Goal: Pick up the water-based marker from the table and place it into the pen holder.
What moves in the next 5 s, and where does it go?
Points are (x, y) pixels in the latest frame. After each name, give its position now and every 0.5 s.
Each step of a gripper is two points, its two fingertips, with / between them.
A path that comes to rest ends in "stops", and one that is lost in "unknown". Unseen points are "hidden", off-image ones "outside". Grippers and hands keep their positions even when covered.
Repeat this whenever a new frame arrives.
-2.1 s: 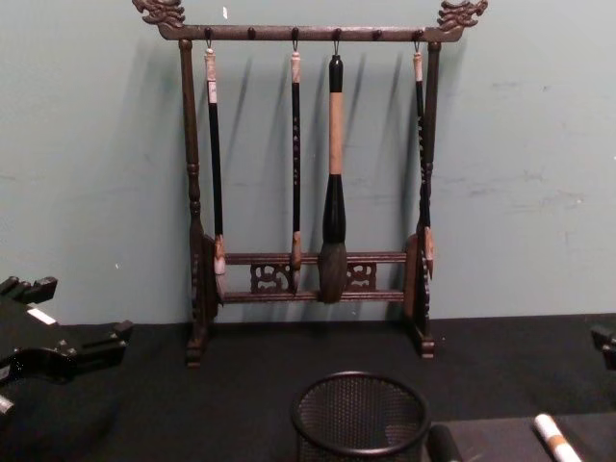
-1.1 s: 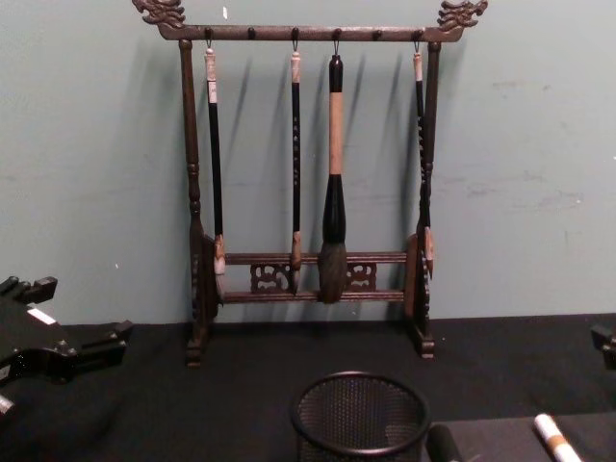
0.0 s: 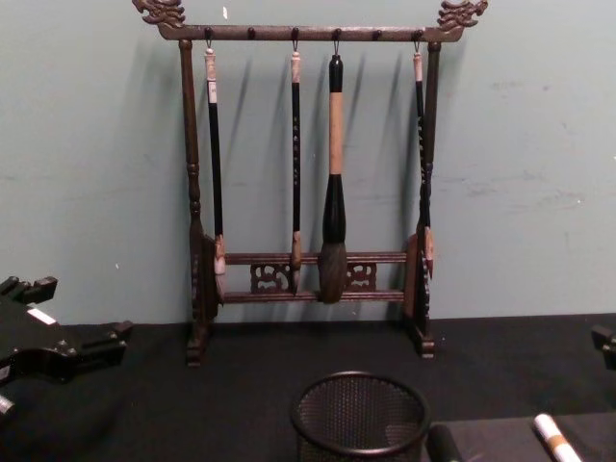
robot's right gripper: (602, 335)/outside (602, 335)/outside (602, 328)/outside (559, 352)/outside (522, 396)/(593, 373) (525, 439)/(596, 415) (532, 455)/(605, 433) outside/(605, 442) outside/(602, 442) outside/(602, 443) outside/(601, 449)

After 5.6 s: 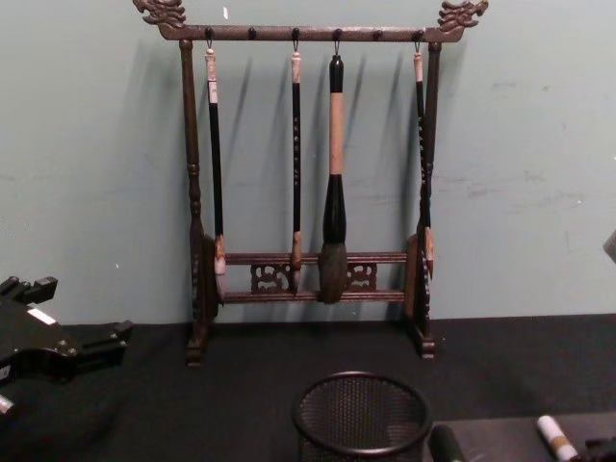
white marker with gold band: (571, 458) (572, 457) (571, 454) (566, 448) (561, 442) (534, 344) (476, 280) (402, 282) (356, 312) (337, 334) (331, 369)
black and silver marker: (454, 460) (460, 460) (465, 460) (469, 459) stops
robot's right gripper: outside/(596, 451) outside/(587, 453) outside/(583, 455) outside/(574, 460) (559, 447)/(573, 441) (533, 320)/(547, 313) (453, 261)/(466, 255) (379, 262)/(393, 258) (335, 296)/(348, 291) (315, 321)/(328, 315) (314, 325)/(328, 319)

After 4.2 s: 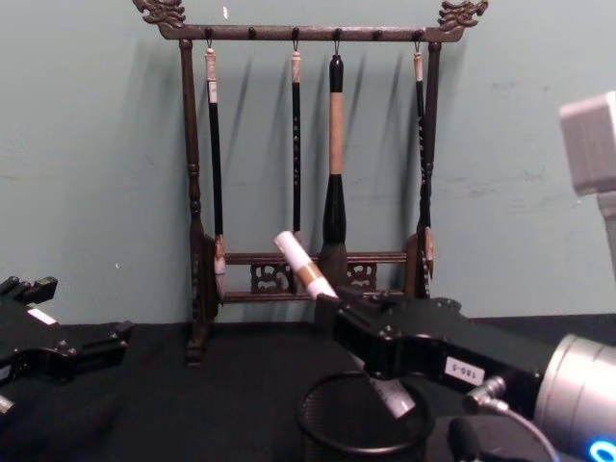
white marker with gold band: (344, 322) (333, 342) (329, 387) (345, 394) (351, 398) stops
robot's right gripper: (323, 307)/(337, 301) (314, 326)/(328, 320) (308, 326)/(331, 316) (289, 332)/(345, 309) (292, 313)/(361, 286) (417, 277)/(487, 258) (472, 384)/(542, 357) (452, 435)/(522, 404) (436, 456)/(505, 423) outside/(503, 431) outside/(504, 434)

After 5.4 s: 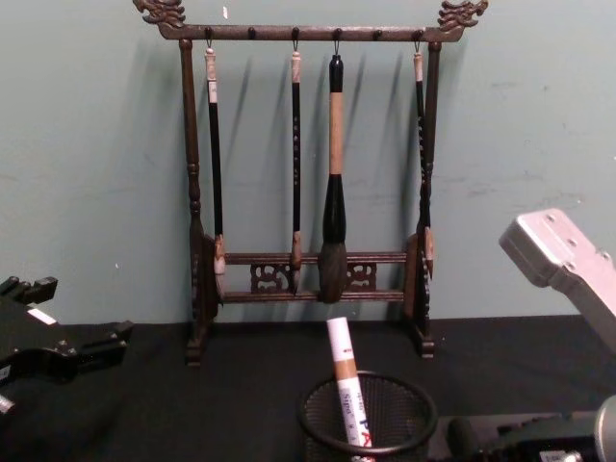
black and silver marker: (474, 458) (471, 459) (469, 460) (467, 422) (465, 358) (464, 294) (397, 289) (362, 306) (352, 329) (350, 339) (348, 368)
robot's right gripper: outside/(504, 434) outside/(493, 439) (462, 455)/(480, 447) (461, 446)/(478, 438) (455, 325)/(472, 319) (433, 253)/(451, 247) (362, 235)/(380, 230) (329, 266)/(347, 260) (321, 288)/(339, 283) (318, 301)/(337, 295) (313, 300)/(340, 291)

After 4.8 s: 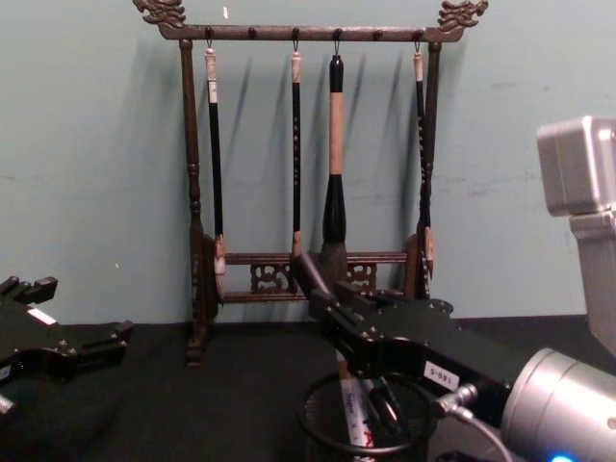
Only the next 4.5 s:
white marker with gold band: (353, 398) (371, 396) stops
black and silver marker: (350, 343) (345, 406) stops
robot's right gripper: (318, 300)/(337, 294) (302, 302)/(348, 287) (288, 304)/(363, 279) (388, 215)/(462, 201) (511, 267)/(589, 249) (509, 336)/(585, 310) stops

